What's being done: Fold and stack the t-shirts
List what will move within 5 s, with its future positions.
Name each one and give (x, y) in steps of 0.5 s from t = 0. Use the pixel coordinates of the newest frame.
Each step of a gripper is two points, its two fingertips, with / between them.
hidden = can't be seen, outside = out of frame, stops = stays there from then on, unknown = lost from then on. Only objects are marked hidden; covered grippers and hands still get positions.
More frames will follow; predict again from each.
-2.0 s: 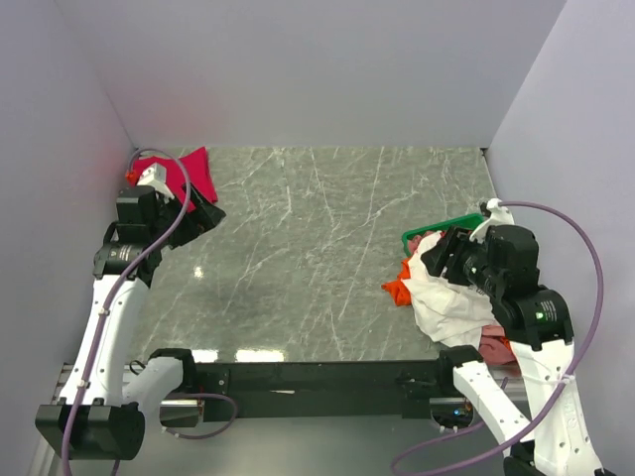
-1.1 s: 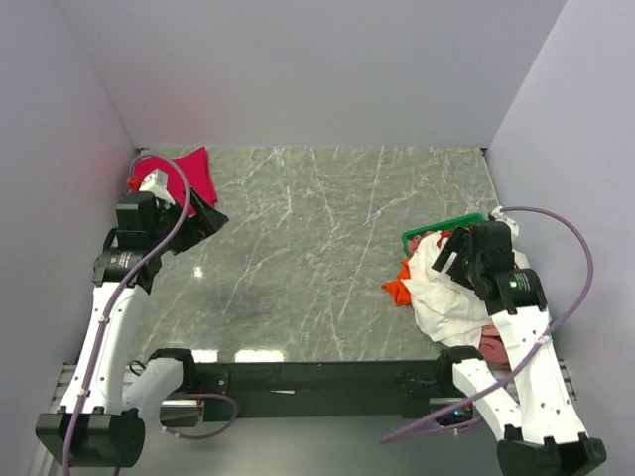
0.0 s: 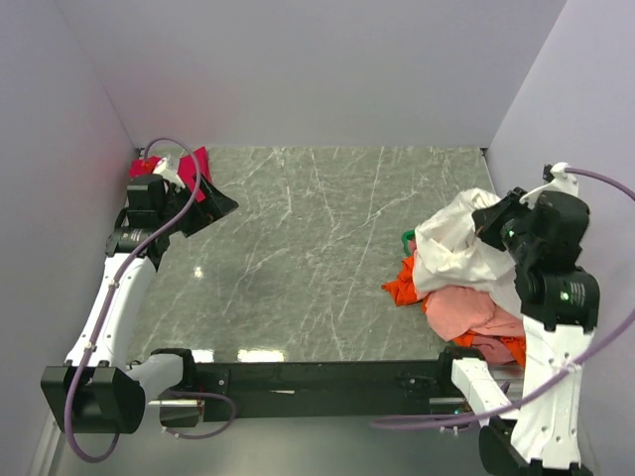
white t-shirt with red print: (470, 248) (439, 239) (372, 219) (341, 220) (325, 229) (310, 238) stops
green plastic bin: (478, 289) (478, 289) (478, 289) (478, 289) (478, 289) (478, 289) (478, 289) (480, 289) (488, 289) (495, 289) (498, 289)
salmon pink t-shirt: (474, 294) (474, 294) (474, 294) (474, 294) (474, 294) (474, 294) (474, 294) (476, 293) (482, 292) (488, 290) (491, 290)
orange t-shirt: (463, 314) (463, 314) (463, 314) (463, 314) (463, 314) (463, 314) (463, 314) (465, 314) (470, 314) (476, 313) (478, 312)
robot's left gripper: (213, 218)/(236, 204) (213, 214)/(236, 200) (205, 217)/(230, 204) (205, 217)/(230, 203) (203, 217)/(228, 202) (203, 223)/(228, 209) (216, 250)/(241, 237) (222, 256)/(246, 243) (225, 260)/(249, 247) stops
robot's right gripper: (477, 212)/(477, 212) (412, 166)/(412, 166) (317, 136)/(317, 136) (286, 148)/(286, 148) (267, 143)/(267, 143) (322, 202)/(348, 206) (353, 247)/(380, 252) (370, 248)/(397, 254) (385, 247)/(412, 253) (402, 244)/(429, 251) (398, 236)/(424, 243)

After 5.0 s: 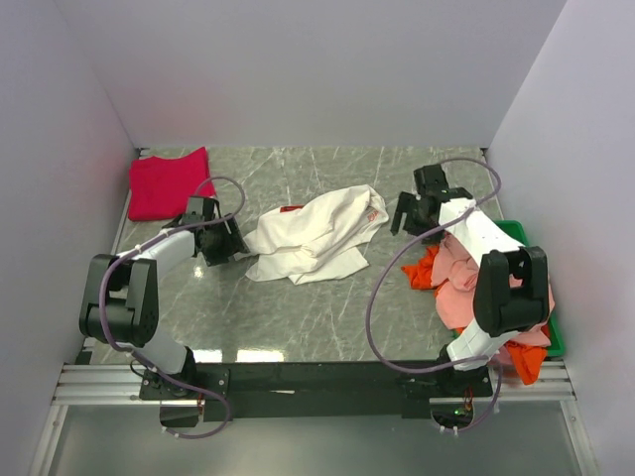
white t-shirt with red print: (310, 238) (310, 238) (310, 238) (310, 238) (310, 238) (310, 238) (304, 227) (287, 200) (291, 208) (292, 196) (298, 229)
robot's left gripper: (229, 260)/(248, 250) (231, 255)/(243, 249) (231, 257)/(243, 251) (231, 258)/(241, 252) (231, 258)/(239, 254) (242, 246)/(242, 246) (217, 209)/(217, 209) (152, 153)/(152, 153) (152, 147)/(152, 147) (151, 102)/(151, 102) (180, 219)/(180, 219)
robot's right gripper: (394, 234)/(420, 241) (325, 230)/(349, 233) (305, 242)/(329, 243) (311, 249)/(327, 249) (314, 249)/(327, 248) (319, 250)/(319, 250) (347, 220)/(347, 220) (414, 145)/(414, 145) (444, 138)/(444, 138) (446, 94)/(446, 94) (402, 243)/(403, 243)

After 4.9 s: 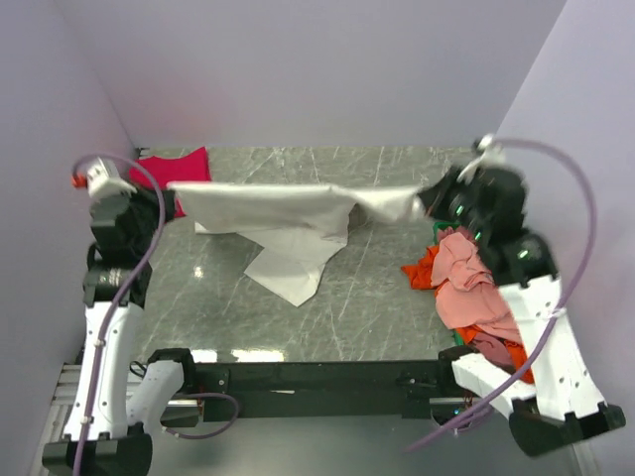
white t-shirt with red print: (296, 226) (306, 242) (314, 255) (314, 255) (314, 255) (314, 255) (305, 247) (299, 208) (305, 162) (349, 187) (333, 223)
robot's left gripper: (171, 190)/(171, 190) (195, 256)/(195, 256) (196, 256)/(196, 256) (199, 256)/(199, 256) (200, 256)/(200, 256) (199, 256)/(199, 256) (202, 235)/(202, 235) (205, 104)/(205, 104) (165, 55)/(165, 55) (104, 71)/(104, 71) (190, 99)/(190, 99)
robot's right gripper: (417, 193)/(417, 193) (390, 306)/(409, 314) (397, 312)/(416, 321) (395, 319)/(412, 326) (397, 325)/(411, 331) (402, 326)/(402, 326) (399, 268)/(399, 268) (422, 129)/(422, 129) (501, 56)/(501, 56) (633, 54)/(633, 54) (477, 49)/(477, 49)

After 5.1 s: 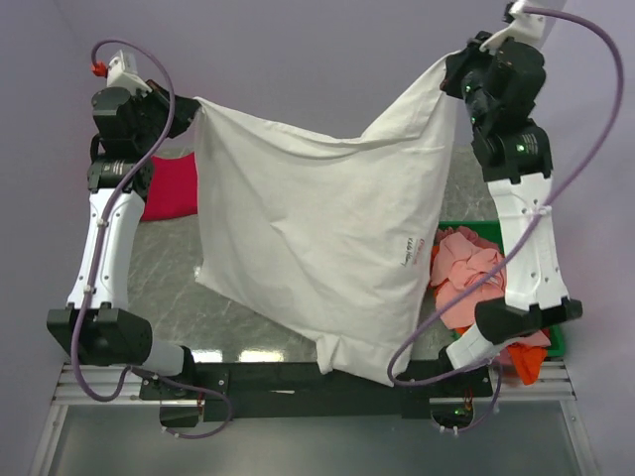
white t-shirt with red print: (327, 233) (342, 135) (362, 178) (344, 251) (325, 260) (322, 278) (322, 278) (321, 274) (319, 263) (319, 249) (319, 247)
robot's left gripper: (197, 102)/(197, 102) (180, 89)/(180, 89) (76, 124)/(76, 124) (94, 116)/(94, 116) (202, 170)/(217, 163) (220, 192)/(243, 181) (230, 232)/(251, 220) (237, 230)/(257, 217) (241, 214)/(261, 202) (246, 194)/(265, 183) (245, 192)/(264, 180)
robot's right gripper: (454, 56)/(454, 56) (492, 43)/(492, 43) outside (626, 33)/(626, 33) (411, 91)/(436, 98) (392, 156)/(418, 165) (372, 209)/(395, 220) (369, 227)/(391, 238) (370, 218)/(392, 230) (373, 196)/(393, 208) (368, 184)/(387, 197)

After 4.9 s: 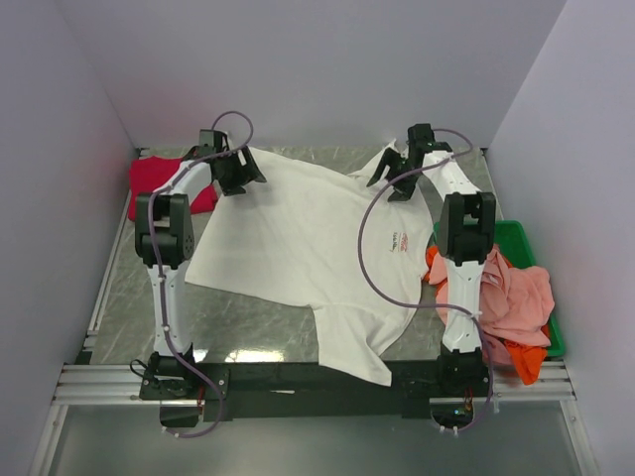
white t-shirt with red print: (319, 247) (319, 247) (319, 244) (319, 240) (321, 235) stops
robot's left gripper: (246, 192)/(265, 181) (237, 209)/(258, 198) (234, 225)/(256, 215) (236, 214)/(257, 204) (236, 207)/(257, 197) (182, 227)/(203, 215) (181, 254)/(194, 246) (184, 260)/(195, 254) (190, 252)/(190, 252) (194, 250)/(194, 250) (193, 256)/(193, 256)
robot's right gripper: (368, 186)/(387, 199) (363, 205)/(383, 217) (360, 235)/(381, 247) (361, 226)/(382, 238) (362, 214)/(383, 226) (361, 209)/(382, 220) (361, 207)/(382, 218) (361, 211)/(382, 222) (343, 229)/(367, 236) (320, 277)/(346, 277) (304, 311)/(322, 307)

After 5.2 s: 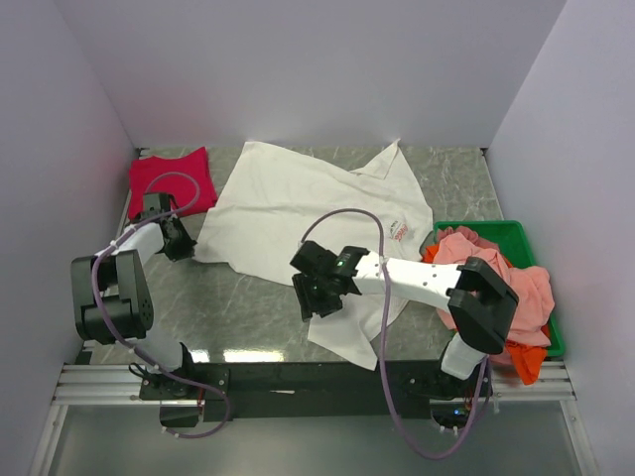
white t-shirt with red print: (321, 234) (321, 234) (321, 239) (321, 241) (321, 241) (321, 241) (321, 241) (321, 241) (320, 243) (317, 246) (315, 247)
robot's left gripper: (193, 254)/(193, 254) (193, 254)/(193, 254) (195, 253)/(195, 253) (197, 255)/(197, 255) (197, 255)/(197, 255) (196, 254)/(196, 254) (196, 253)/(196, 253) (196, 253)/(196, 253) (189, 249)/(189, 249) (170, 255)/(170, 255) (181, 257)/(181, 257)
robot's right gripper: (304, 319)/(319, 315) (300, 336)/(311, 334) (290, 339)/(297, 337) (274, 334)/(284, 332) (303, 362)/(315, 359) (321, 386)/(334, 384) (331, 388)/(345, 387) (337, 386)/(337, 386) (335, 383)/(335, 383) (350, 397)/(350, 397) (357, 356)/(357, 356)

